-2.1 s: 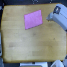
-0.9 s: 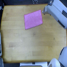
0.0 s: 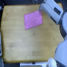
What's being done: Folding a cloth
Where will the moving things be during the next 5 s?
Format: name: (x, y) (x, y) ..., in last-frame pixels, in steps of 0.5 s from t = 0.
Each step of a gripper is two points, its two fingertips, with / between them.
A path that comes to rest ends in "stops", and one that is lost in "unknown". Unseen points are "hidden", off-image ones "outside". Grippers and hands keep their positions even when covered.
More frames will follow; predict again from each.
pink cloth: (33, 20) (33, 20) (33, 20) (33, 20) (33, 20) (33, 20) (34, 19) (34, 19) (33, 19) (32, 20) (31, 20)
gray robot gripper: (40, 12)/(45, 13) (39, 12)/(44, 13) (39, 14)/(44, 14) (39, 16)/(45, 16) (40, 16)/(44, 16) (40, 16)/(43, 16) (40, 16)/(42, 16) (40, 16)/(41, 16) (40, 16)/(40, 16) (36, 17)/(37, 17) (33, 18)/(34, 18)

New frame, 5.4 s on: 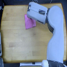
pink cloth: (30, 20) (30, 20) (29, 21) stops
gray robot gripper: (30, 19)/(31, 19) (29, 19)/(30, 19) (28, 19)/(29, 19) (27, 19)/(28, 20) (26, 19)/(28, 19) (25, 17)/(28, 17) (24, 14)/(29, 15) (23, 14)/(29, 15) (23, 10)/(29, 11) (24, 6)/(31, 7) (30, 7)/(37, 7)

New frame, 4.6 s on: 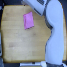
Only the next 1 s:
gray robot gripper: (25, 6)/(31, 6) (32, 7)/(38, 8) (38, 8)/(45, 9)

